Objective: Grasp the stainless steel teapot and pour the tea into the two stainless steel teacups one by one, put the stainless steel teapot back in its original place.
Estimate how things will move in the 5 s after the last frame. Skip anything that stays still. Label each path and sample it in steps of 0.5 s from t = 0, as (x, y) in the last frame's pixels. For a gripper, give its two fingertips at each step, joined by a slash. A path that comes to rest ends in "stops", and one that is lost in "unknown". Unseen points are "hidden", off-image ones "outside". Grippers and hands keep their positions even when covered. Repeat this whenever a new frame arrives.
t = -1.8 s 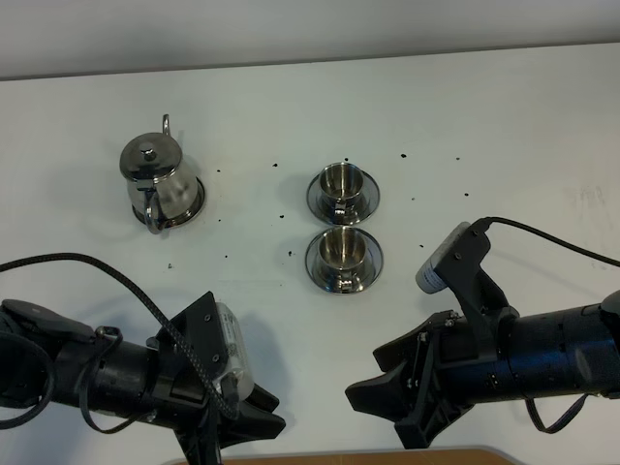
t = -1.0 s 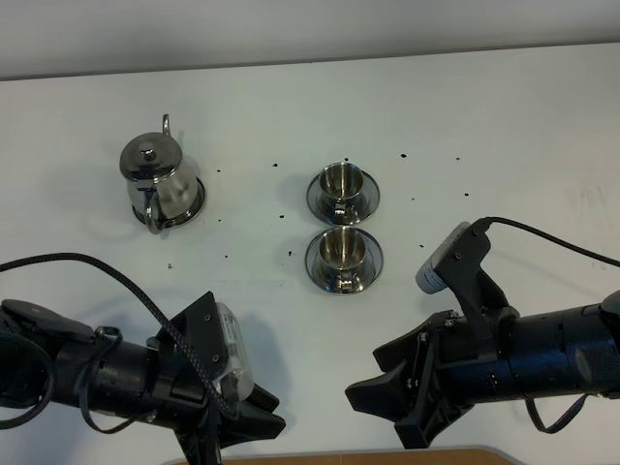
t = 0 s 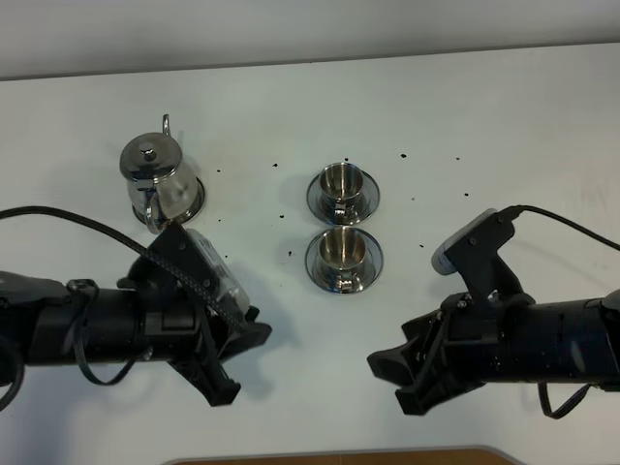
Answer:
left gripper: (271, 329)/(259, 310) (238, 264)/(222, 246) (205, 199)/(186, 181) (165, 144)/(142, 128) (124, 136)/(98, 124) (127, 138)/(101, 127) (145, 155)/(117, 148) (157, 183)/(127, 178) stops
right gripper: (367, 359)/(402, 325) (386, 286)/(419, 261) (405, 212)/(436, 197) (407, 153)/(440, 143) (372, 191)/(406, 175) (417, 275)/(431, 253) (531, 318)/(535, 271) outside outside outside outside

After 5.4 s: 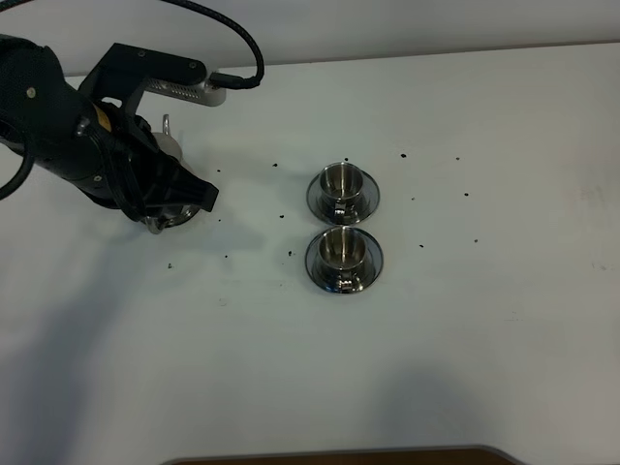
left gripper: (169, 190)/(138, 186) (169, 194)/(137, 190) (169, 197)/(136, 194) (162, 187)/(130, 184) (150, 168)/(121, 165) (146, 161)/(115, 159) (149, 166)/(114, 166) (161, 192)/(123, 192) (142, 202)/(102, 201) (133, 217)/(92, 215) (146, 219)/(104, 216)

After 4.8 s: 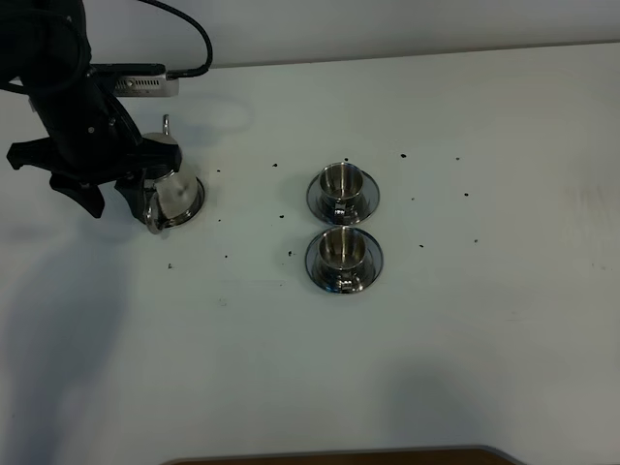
stainless steel teapot: (160, 177) (160, 177) (160, 177) (160, 177) (160, 177) (161, 177) (164, 172) (166, 164) stops
left gripper: (141, 220)/(99, 217) (153, 217)/(112, 215) (165, 214)/(125, 213) (169, 212)/(131, 212) (170, 212)/(130, 211) (168, 215)/(130, 213) (168, 218)/(139, 213) (163, 213)/(148, 209) stops

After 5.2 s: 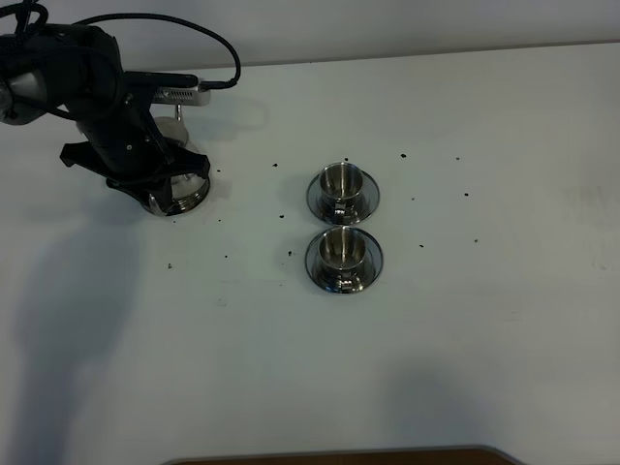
stainless steel teapot: (169, 162) (167, 157) (178, 145) (212, 132) (248, 123) (261, 120) (261, 113) (260, 114) (267, 116) (276, 113) (285, 114)
left gripper: (165, 210)/(150, 206) (162, 205)/(147, 202) (167, 194)/(153, 190) (186, 179)/(175, 174) (206, 163)/(197, 157) (217, 150)/(211, 143) (217, 133)/(214, 124) (217, 122)/(217, 113) (224, 113)/(227, 104) (235, 102)/(239, 94) (246, 97)/(252, 89)

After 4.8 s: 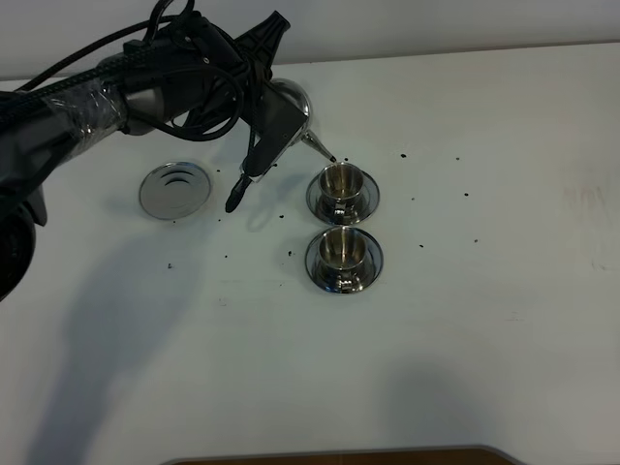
stainless steel teapot: (280, 113) (293, 114) (296, 110) (299, 105) (302, 101) (306, 100) (298, 112) (293, 129) (276, 123) (246, 108) (250, 137)
left gripper: (240, 99)/(246, 91) (254, 95)/(260, 87) (260, 90)/(266, 82) (266, 85)/(271, 77) (271, 79)/(277, 72) (275, 78)/(281, 70) (263, 89)/(268, 81) (254, 111)/(260, 104) (233, 115)/(237, 106) (204, 114)/(201, 105) (204, 164)/(196, 156)

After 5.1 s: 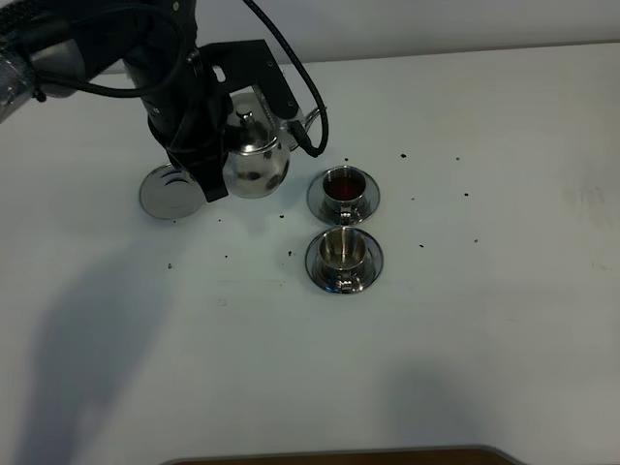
stainless steel teapot: (252, 144) (243, 149) (202, 148) (168, 199) (201, 208) (224, 196) (246, 184) (262, 189) (271, 186) (279, 182) (290, 175)
left gripper: (204, 176)/(196, 169) (196, 184)/(186, 177) (152, 188)/(141, 181) (122, 235)/(116, 226) (153, 215)/(152, 204) (181, 194)/(183, 184) (209, 172)/(213, 163) (226, 172)/(230, 163) (237, 168)/(242, 159) (247, 164)/(253, 155) (258, 158)/(264, 149)

